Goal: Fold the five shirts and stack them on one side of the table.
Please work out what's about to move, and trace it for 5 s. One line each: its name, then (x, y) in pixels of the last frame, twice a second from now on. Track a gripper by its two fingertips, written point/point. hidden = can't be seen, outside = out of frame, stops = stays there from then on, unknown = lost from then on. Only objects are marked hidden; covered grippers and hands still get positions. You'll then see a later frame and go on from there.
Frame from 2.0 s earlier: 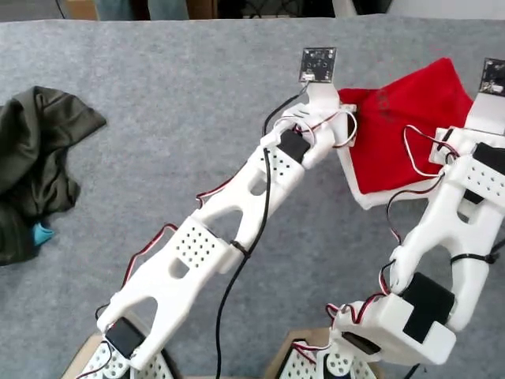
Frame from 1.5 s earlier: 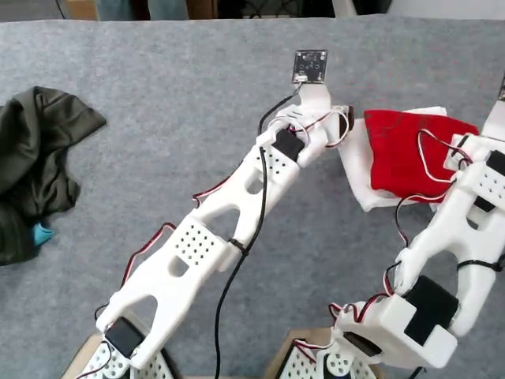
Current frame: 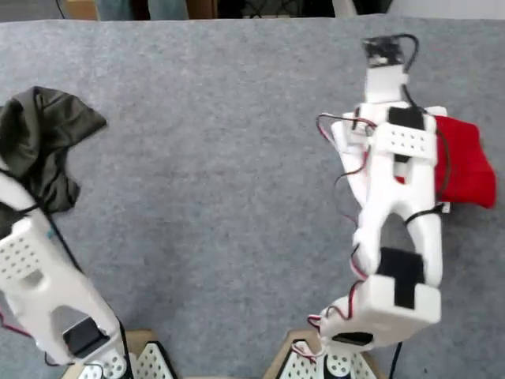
dark olive printed shirt: (30, 167) (30, 167) (34, 166) (78, 165) (185, 188) (187, 195) (188, 197) (184, 197) (147, 197) (185, 196) (214, 207)
left gripper: outside outside (17, 203)/(28, 202) (96, 188)/(105, 187) (191, 201)/(201, 201) (83, 222)/(99, 210) (36, 243)/(54, 226) (27, 253)/(43, 237) (5, 258)/(19, 242) (16, 244)/(32, 227) (97, 203)/(119, 181)
right gripper: (369, 144)/(391, 142) (347, 155)/(369, 148) (348, 155)/(371, 149) (358, 159)/(380, 153) (354, 169)/(374, 161) (243, 195)/(258, 183) (193, 201)/(203, 190) (170, 186)/(177, 179) (151, 175)/(158, 169) (262, 193)/(270, 188) (316, 215)/(322, 210)

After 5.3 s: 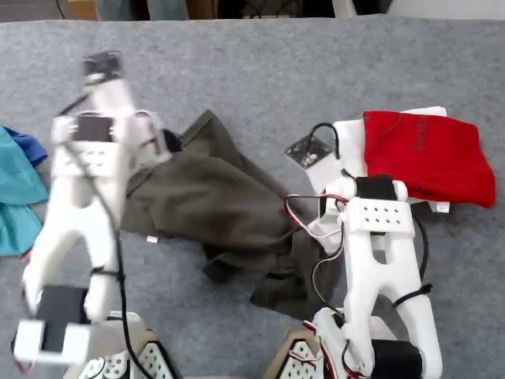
dark olive printed shirt: (227, 215) (222, 218) (213, 221) (196, 223) (178, 224) (167, 224) (168, 223) stops
left gripper: (155, 175)/(181, 150) (127, 198)/(142, 184) (102, 214)/(109, 209) (89, 205)/(103, 195) (75, 196)/(97, 181) (50, 198)/(72, 178) (27, 217)/(45, 196) (28, 232)/(45, 213) (24, 241)/(40, 223) (29, 245)/(45, 227) (32, 249)/(49, 230)
right gripper: (334, 228)/(340, 223) (334, 227)/(340, 221) (329, 225)/(335, 220) (305, 224)/(310, 218) (280, 222)/(285, 215) (259, 210)/(264, 203) (263, 183)/(275, 173) (277, 186)/(295, 172) (253, 231)/(267, 215) (222, 273)/(228, 253) (207, 264)/(209, 247)

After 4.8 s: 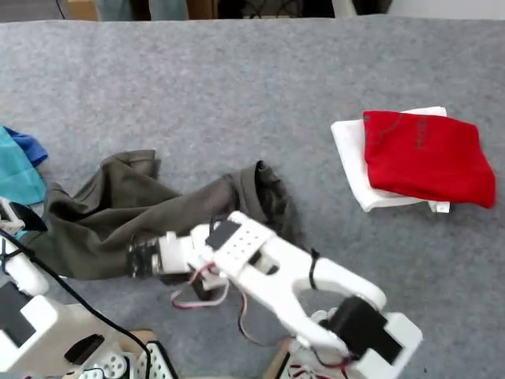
dark olive printed shirt: (170, 223) (164, 215) (177, 199) (186, 189) (186, 188) (186, 188) (190, 189) (198, 192) (192, 205) (193, 217) (193, 222)
left gripper: (32, 248)/(48, 230) (32, 249)/(50, 231) (38, 249)/(56, 230) (44, 251)/(64, 234) (63, 259)/(86, 245) (93, 264)/(115, 250) (96, 247)/(113, 237) (79, 211)/(89, 205) (62, 172)/(72, 164) (55, 161)/(76, 143) (61, 171)/(82, 156)
right gripper: (203, 298)/(205, 276) (214, 212)/(216, 204) (223, 151)/(227, 145) (235, 120)/(246, 113) (237, 138)/(256, 128) (228, 169)/(248, 160) (244, 200)/(259, 192) (265, 215)/(274, 209) (289, 250)/(296, 244) (295, 266)/(303, 259) (274, 237)/(288, 227)

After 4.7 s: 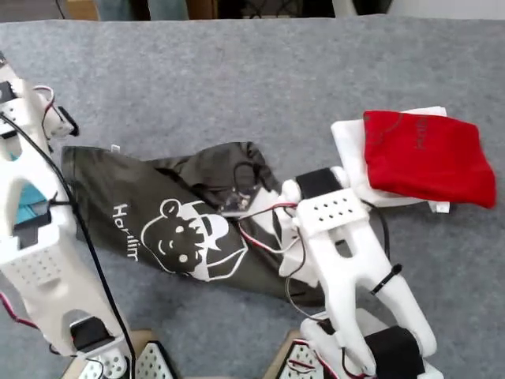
dark olive printed shirt: (193, 222) (193, 222) (193, 222) (195, 218) (198, 212) (201, 208) (201, 209) (200, 211) stops
left gripper: (53, 156)/(77, 134) (66, 181)/(85, 171) (77, 207)/(96, 198) (83, 219)/(102, 207) (90, 218)/(109, 207) (103, 231)/(121, 223) (114, 261)/(128, 255) (109, 284)/(118, 279) (85, 301)/(94, 296) (67, 277)/(80, 273) (101, 230)/(117, 227)
right gripper: (297, 272)/(306, 265) (259, 214)/(275, 202) (233, 179)/(247, 169) (223, 149)/(232, 143) (235, 124)/(243, 120) (251, 120)/(264, 115) (254, 160)/(274, 151) (263, 229)/(283, 218) (283, 267)/(303, 254) (278, 228)/(298, 215) (249, 199)/(265, 190)

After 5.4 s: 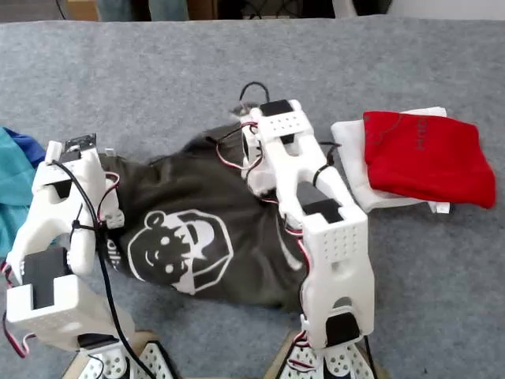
dark olive printed shirt: (205, 220) (200, 236) (194, 253) (193, 256) (194, 254) (199, 243) (199, 243) (199, 242) stops
left gripper: (106, 238)/(113, 235) (90, 249)/(98, 245) (73, 259)/(83, 255) (73, 263)/(83, 258) (77, 264)/(87, 260) (80, 263)/(90, 258) (84, 269)/(92, 265) (90, 262)/(99, 258) (97, 256)/(106, 252) (95, 250)/(104, 246) (90, 243)/(99, 238)
right gripper: (264, 198)/(272, 194) (277, 204)/(288, 197) (289, 209)/(305, 199) (275, 195)/(288, 187) (257, 173)/(266, 168) (248, 139)/(256, 135) (252, 130)/(270, 125) (227, 142)/(241, 137) (202, 155)/(212, 150) (206, 146)/(217, 141) (226, 131)/(240, 125)

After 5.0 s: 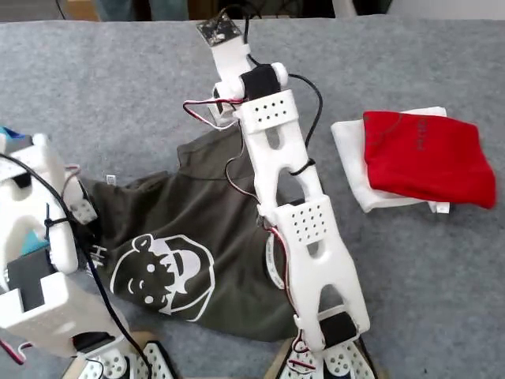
dark olive printed shirt: (199, 238) (197, 238) (197, 238) (197, 238) (197, 238) (198, 238) (198, 237) (202, 236) (208, 233) stops
left gripper: (90, 243)/(99, 238) (39, 226)/(48, 217) (39, 230)/(49, 221) (44, 234)/(59, 216) (58, 235)/(67, 226) (58, 235)/(67, 227) (58, 235)/(67, 227) (56, 218)/(67, 205) (49, 176)/(68, 151) (57, 169)/(77, 147) (69, 170)/(88, 155)
right gripper: (226, 131)/(240, 125) (251, 123)/(269, 118) (245, 137)/(262, 130) (228, 143)/(245, 135) (229, 148)/(241, 141) (231, 147)/(239, 143) (235, 145)/(243, 140) (246, 143)/(254, 138) (268, 142)/(276, 136) (270, 146)/(278, 140) (265, 151)/(275, 144)

